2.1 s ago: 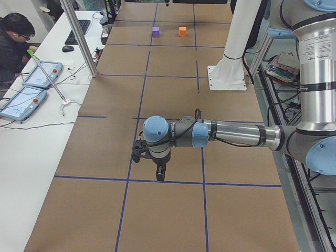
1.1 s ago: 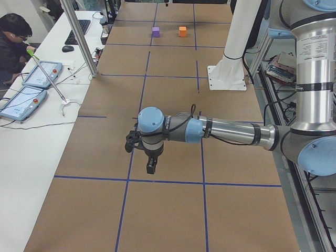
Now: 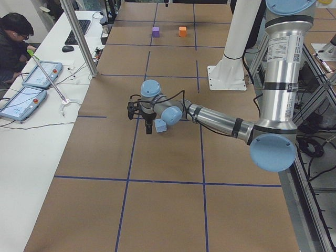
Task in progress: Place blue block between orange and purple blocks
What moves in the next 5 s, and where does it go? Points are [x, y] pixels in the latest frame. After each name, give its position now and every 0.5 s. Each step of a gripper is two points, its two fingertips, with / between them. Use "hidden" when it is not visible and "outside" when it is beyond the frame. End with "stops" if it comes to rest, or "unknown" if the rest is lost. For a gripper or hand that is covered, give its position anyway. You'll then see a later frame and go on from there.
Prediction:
light blue block: [160, 125] [161, 125] [161, 125] [160, 122] [159, 118] [157, 112] [159, 83] [161, 79] [163, 76] [165, 74] [165, 74]
left gripper: [149, 134]/[150, 129] [152, 132]/[153, 127] [156, 130]/[157, 125] [158, 126]/[159, 122] [157, 121]/[158, 117] [156, 115]/[157, 111] [158, 86]/[159, 82] [158, 81]/[159, 78] [158, 78]/[159, 74] [159, 74]/[159, 71] [153, 79]/[154, 75]

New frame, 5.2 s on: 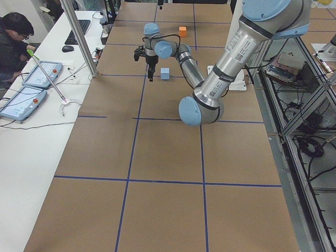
light blue block: [165, 74] [165, 74] [165, 74] [165, 74] [165, 74] [165, 74] [162, 70] [159, 65] [162, 49] [165, 32] [167, 31]
left gripper: [151, 81]/[152, 78] [126, 141]/[132, 143] [131, 154]/[136, 154] [136, 164]/[140, 162] [141, 173]/[145, 169] [142, 174]/[145, 170] [142, 174]/[145, 170] [142, 174]/[145, 170] stops
right gripper: [161, 9]/[161, 7] [153, 24]/[154, 22] [155, 40]/[156, 37] [158, 56]/[159, 53] [161, 72]/[162, 69] [164, 76]/[165, 73] [163, 73]/[163, 69] [160, 68]/[161, 64] [162, 52]/[162, 49] [165, 35]/[165, 31] [168, 33]/[169, 30]

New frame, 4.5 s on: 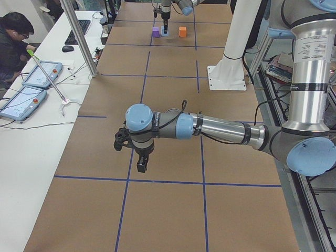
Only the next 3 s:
left gripper: [141, 172]/[145, 168] [141, 171]/[145, 167] [141, 171]/[144, 167] [141, 170]/[144, 166] [141, 171]/[145, 167] [141, 173]/[145, 169] [146, 177]/[149, 173]
right gripper: [165, 34]/[165, 30] [168, 33]/[169, 30] [168, 28]/[168, 26] [165, 21]/[166, 19] outside outside outside

